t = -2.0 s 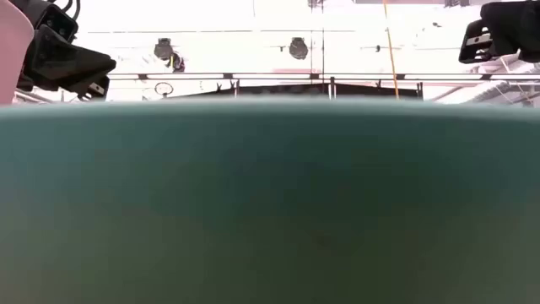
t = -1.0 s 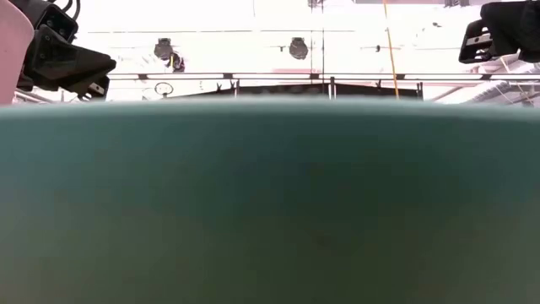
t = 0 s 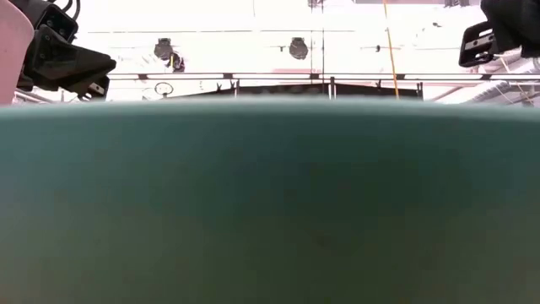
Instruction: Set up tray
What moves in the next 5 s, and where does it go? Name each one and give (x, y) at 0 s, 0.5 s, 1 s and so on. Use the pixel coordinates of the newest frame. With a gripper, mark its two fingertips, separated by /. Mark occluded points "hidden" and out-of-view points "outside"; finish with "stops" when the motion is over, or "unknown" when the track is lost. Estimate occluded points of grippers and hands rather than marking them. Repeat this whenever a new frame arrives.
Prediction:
teal plate: (270, 203) (270, 203) (270, 203) (270, 203) (270, 203) (270, 203) (270, 203) (270, 203) (270, 203) (270, 166) (275, 149)
robot's left gripper: (114, 63)/(108, 58) (121, 67)/(116, 63) (125, 70)/(121, 67) (126, 53)/(122, 49) (127, 38)/(123, 32) (127, 72)/(124, 67) (128, 77)/(125, 71) (129, 78)/(126, 73) stops
robot's right gripper: (472, 15)/(472, 15) outside (443, 1)/(443, 1) (439, 7)/(439, 7) (430, 53)/(430, 54) (414, 71)/(410, 87) (384, 90)/(384, 130) (356, 145)/(363, 174) (349, 151)/(355, 175) (349, 160)/(351, 167) (349, 169)/(349, 169)

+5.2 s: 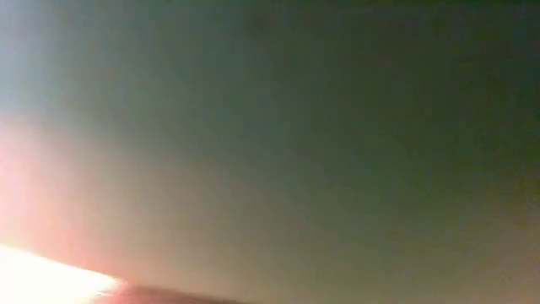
teal plate: (278, 147) (347, 171) (394, 190) (364, 185) (350, 181) (350, 176) (355, 181) (359, 186) (359, 186) stops
robot's left gripper: (128, 82)/(126, 76) (128, 82)/(126, 77) (128, 82)/(126, 77) (128, 83)/(126, 78) (128, 84)/(125, 79) (128, 84)/(125, 79) (128, 85)/(125, 79) (128, 85)/(125, 79) (127, 85)/(125, 80) (128, 87)/(126, 82) (129, 92)/(126, 87)
robot's right gripper: (349, 168)/(349, 169) (364, 121)/(364, 121) (360, 123)/(360, 123) (365, 136)/(365, 136) (369, 142)/(369, 142) (374, 144)/(374, 144) (392, 147)/(392, 147) (409, 149)/(409, 149) (380, 155)/(382, 156) (386, 179)/(386, 179) (392, 180)/(392, 180)

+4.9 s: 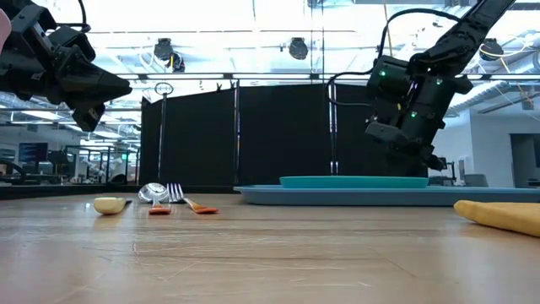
teal plate: (354, 186) (358, 186) (360, 186) (363, 186) (366, 186) (373, 186) stops
robot's right gripper: (390, 179)/(390, 179) (397, 180)/(397, 180) (399, 180)/(399, 180) (404, 182)/(404, 182) (408, 183)/(408, 183) (398, 170)/(402, 170) (355, 140)/(361, 144) (326, 77)/(322, 87) (274, 43)/(262, 55) outside outside

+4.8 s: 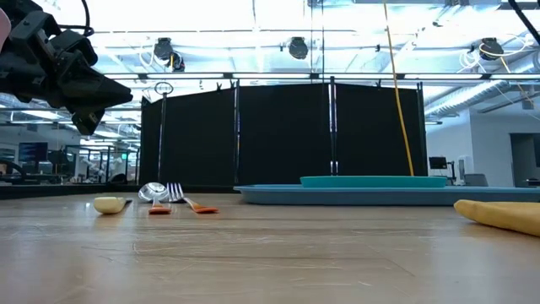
pink cup: (2, 35) (2, 35) (2, 35) (3, 40) (7, 86) (106, 51) (194, 61) (273, 88) (352, 115) (375, 134) (397, 153)
robot's right gripper: outside/(137, 3) (62, 15)/(52, 14) (47, 17)/(38, 13) (18, 32)/(10, 26) (24, 37)/(23, 36) outside (259, 16)/(259, 16) (328, 55)/(328, 55) (348, 83)/(348, 83) (379, 117)/(379, 117) (395, 123)/(395, 123)

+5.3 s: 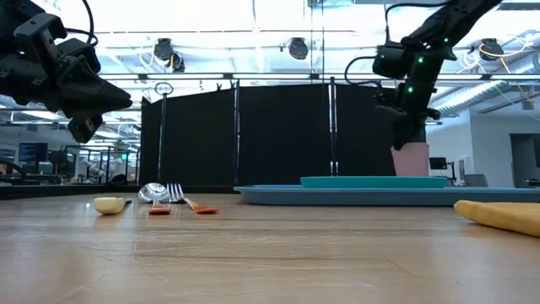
robot's left gripper: (129, 106)/(127, 101) (129, 106)/(127, 101) (129, 106)/(127, 101) (128, 106)/(127, 100) (128, 106)/(127, 101) (128, 106)/(127, 101) (128, 106)/(126, 101) (127, 86)/(125, 80) (84, 86)/(79, 80) (0, 43)/outside outside
robot's right gripper: (400, 132)/(400, 132) (400, 137)/(400, 137) (402, 135)/(402, 135) (402, 135)/(403, 135) (402, 136)/(404, 136) (398, 134)/(402, 133) (367, 98)/(371, 99) (336, 68)/(338, 71) (336, 78)/(337, 82) (341, 91)/(342, 95) (339, 82)/(339, 86)

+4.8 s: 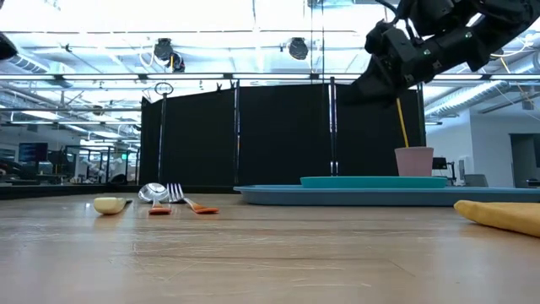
blue bowl: hidden hidden hidden hidden hidden (13, 68) (142, 72) (212, 63) (251, 76) (290, 87) (317, 112)
robot's left gripper: outside outside outside outside outside outside (145, 104)/(146, 104) (200, 97)/(200, 97) (235, 111)/(235, 110) (273, 114)/(273, 113) (296, 131)/(297, 130)
robot's right gripper: (339, 85)/(340, 90) (338, 81)/(339, 86) (337, 78)/(337, 82) (337, 78)/(337, 82) (336, 76)/(337, 80) (336, 76)/(337, 80) (337, 40)/(335, 44) outside outside outside outside

